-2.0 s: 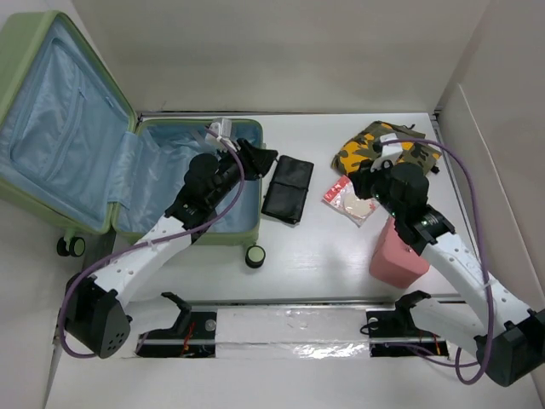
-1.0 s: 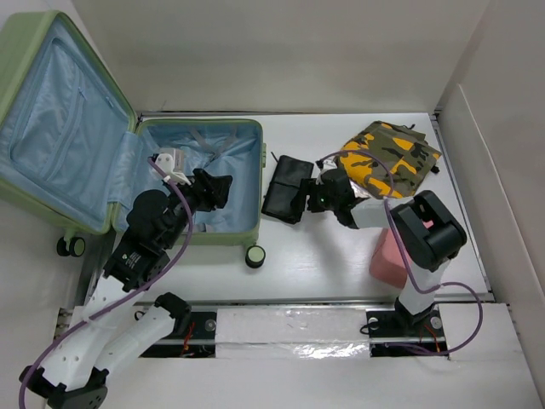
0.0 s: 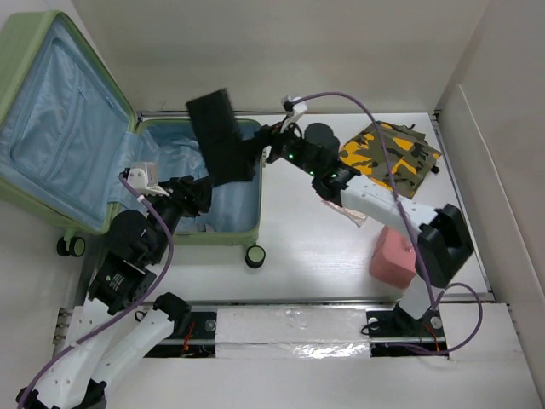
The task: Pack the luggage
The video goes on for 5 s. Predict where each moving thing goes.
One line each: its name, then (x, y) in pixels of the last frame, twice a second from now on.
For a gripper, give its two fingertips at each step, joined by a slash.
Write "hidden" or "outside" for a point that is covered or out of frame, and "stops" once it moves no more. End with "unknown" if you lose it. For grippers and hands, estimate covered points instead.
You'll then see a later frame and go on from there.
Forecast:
black flat pouch: (220, 138) (198, 190) stops
clear packet with red label: (351, 200) (351, 200) (351, 200) (351, 200) (349, 198) (288, 158) (231, 195) stops
pink case with metal handle: (404, 246) (404, 246) (404, 246) (404, 246) (404, 246) (404, 246) (404, 246) (404, 246) (396, 231) (247, 153) (191, 181)
robot's left gripper: (194, 175)/(213, 175) (274, 174)/(277, 174) (324, 189)/(348, 196) (336, 184)/(359, 192) (349, 199)/(352, 200) (279, 155)/(281, 155) (186, 190)/(208, 169) (192, 175)/(211, 161) (172, 167)/(198, 160) (159, 167)/(189, 162) (174, 159)/(195, 156)
robot's right gripper: (240, 141)/(258, 132) (333, 159)/(333, 159) (382, 165)/(390, 165) (378, 173)/(386, 172) (379, 174)/(388, 172) (391, 178)/(391, 178) (396, 210)/(419, 217) (395, 219)/(415, 227) (391, 210)/(394, 210) (239, 143)/(242, 142) (271, 143)/(271, 143)

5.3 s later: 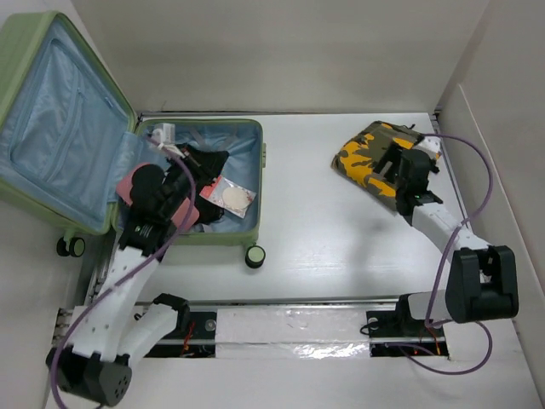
folded camouflage garment: (387, 162) (368, 169) (341, 179) (319, 186) (323, 184) (343, 186) (347, 186) (349, 184) (350, 183) (352, 180) (352, 175)
robot's left gripper: (226, 152)/(228, 152) (309, 169)/(327, 169) (308, 180)/(334, 179) (281, 202)/(308, 196) (303, 189)/(329, 186) (325, 191)/(349, 195) (298, 214)/(322, 210) (305, 201)/(327, 194) (285, 183)/(308, 174) (304, 173)/(310, 171) (288, 178)/(310, 172)
robot's right gripper: (381, 158)/(404, 168) (400, 180)/(410, 187) (358, 194)/(361, 197) (361, 181)/(377, 190) (370, 186)/(388, 194) (382, 191)/(390, 194) (378, 194)/(389, 197) (373, 197)/(384, 198) (368, 199)/(380, 199) (365, 200)/(377, 200) (360, 200)/(372, 201)

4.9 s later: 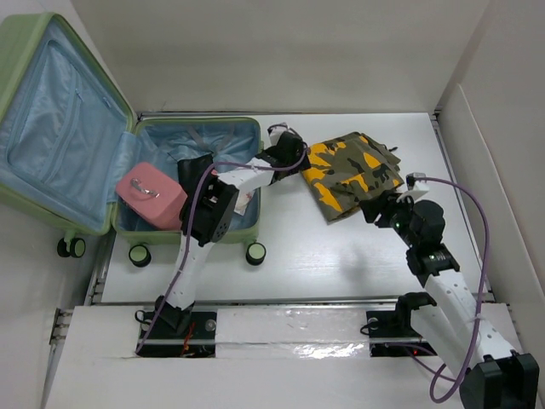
green hard-shell suitcase: (120, 148) (120, 148) (120, 148) (120, 148) (120, 148) (120, 148) (120, 148) (120, 148) (121, 146) (145, 145) (181, 153)
folded camouflage garment: (352, 175) (353, 174) (302, 152) (242, 128) (213, 153) (203, 166) (203, 166) (203, 166) (203, 166) (206, 165) hidden
robot's left gripper: (285, 171)/(307, 165) (315, 184)/(335, 180) (325, 169)/(328, 169) (219, 118)/(222, 117) (176, 168)/(182, 164) (114, 137)/(118, 133) (58, 223)/(70, 197) (51, 229)/(68, 202) (49, 218)/(54, 210) (108, 185)/(112, 183) (232, 207)/(257, 222)
robot's right gripper: (361, 201)/(373, 201) (360, 199)/(373, 198) (363, 193)/(376, 192) (366, 194)/(378, 192) (362, 197)/(374, 195) (348, 200)/(348, 200) (346, 204)/(350, 202) (344, 206)/(349, 204) (344, 207)/(349, 204) (341, 208)/(346, 206) (339, 207)/(348, 204)

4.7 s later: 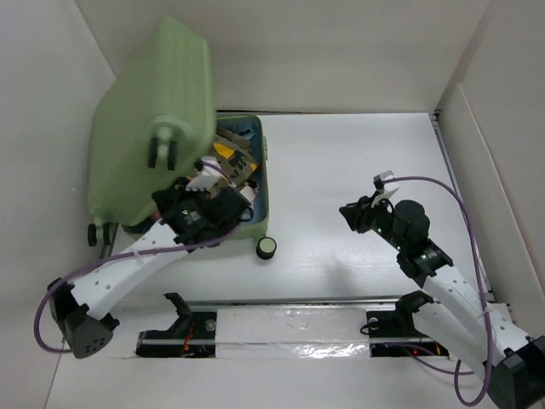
green hard-shell suitcase: (172, 147) (189, 159) (205, 171) (205, 171) (214, 171) (263, 176) (281, 178) (279, 175) (282, 169) (295, 162) (301, 160)
robot's left gripper: (158, 193)/(163, 193) (248, 202)/(273, 210) (99, 108)/(102, 105) (103, 151)/(105, 148) (137, 178)/(139, 176) (196, 196)/(203, 188) (172, 110)/(183, 98) (213, 116)/(223, 109) (195, 145)/(202, 138) (211, 192)/(222, 185) (204, 156)/(217, 144)
robot's right gripper: (340, 207)/(346, 205) (349, 202)/(349, 202) (349, 201)/(349, 201) (351, 200)/(351, 200) (357, 197)/(357, 197) (373, 200)/(373, 200) (385, 207)/(385, 207) (362, 222)/(362, 222) (361, 193)/(361, 193) (358, 120)/(373, 123) (406, 153)/(406, 153)

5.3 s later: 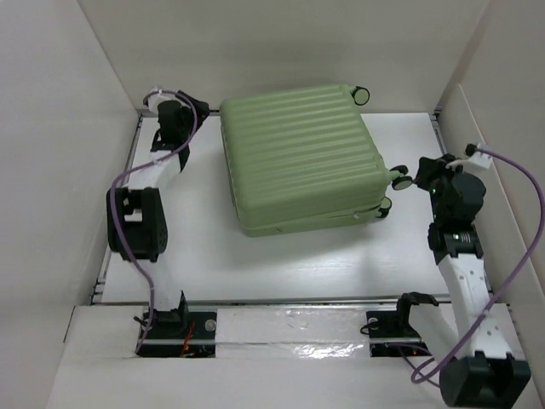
green hard-shell suitcase: (303, 160) (303, 160) (299, 162) (290, 167) (279, 171) (272, 171) (265, 171) (258, 170) stops
robot's left gripper: (195, 119)/(207, 105) (214, 93)/(226, 83) (248, 95)/(257, 92) (217, 139)/(221, 133) (187, 142)/(198, 126) (247, 123)/(249, 123) (317, 228)/(318, 230) (289, 259)/(291, 260) (290, 245)/(292, 245) (276, 234)/(279, 235) (285, 235)/(287, 236)
robot's right gripper: (423, 158)/(423, 158) (394, 204)/(394, 204) (381, 196)/(381, 196) (379, 160)/(379, 160) (335, 120)/(343, 120) (364, 156)/(364, 156) (337, 203)/(337, 203) (338, 217)/(338, 217) (335, 217)/(341, 213) (325, 214)/(329, 209) (326, 211)/(326, 211)

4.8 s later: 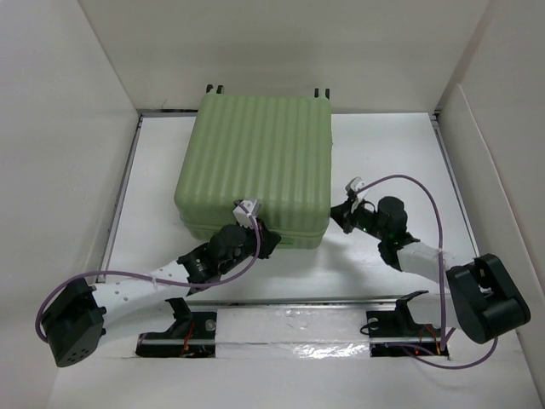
green hard-shell suitcase: (257, 170) (260, 166) (263, 162) (260, 161) (260, 161) (263, 160) (278, 173) (272, 183) (276, 186) (276, 184) (270, 176)
robot's left gripper: (278, 235)/(280, 235) (294, 232)/(296, 233) (301, 229)/(303, 229) (186, 174)/(193, 168) (131, 197)/(132, 190) (185, 190)/(187, 185) (196, 203)/(198, 198) (190, 210)/(192, 204) (196, 208)/(198, 204) (217, 210)/(219, 209) (252, 234)/(255, 233)
robot's right gripper: (325, 210)/(325, 210) (327, 225)/(327, 225) (308, 246)/(308, 246) (296, 238)/(296, 238) (301, 239)/(301, 239) (284, 236)/(284, 236) (208, 242)/(208, 242) (203, 285)/(209, 262) (378, 152)/(378, 152) (345, 164)/(345, 164) (302, 108)/(310, 106)

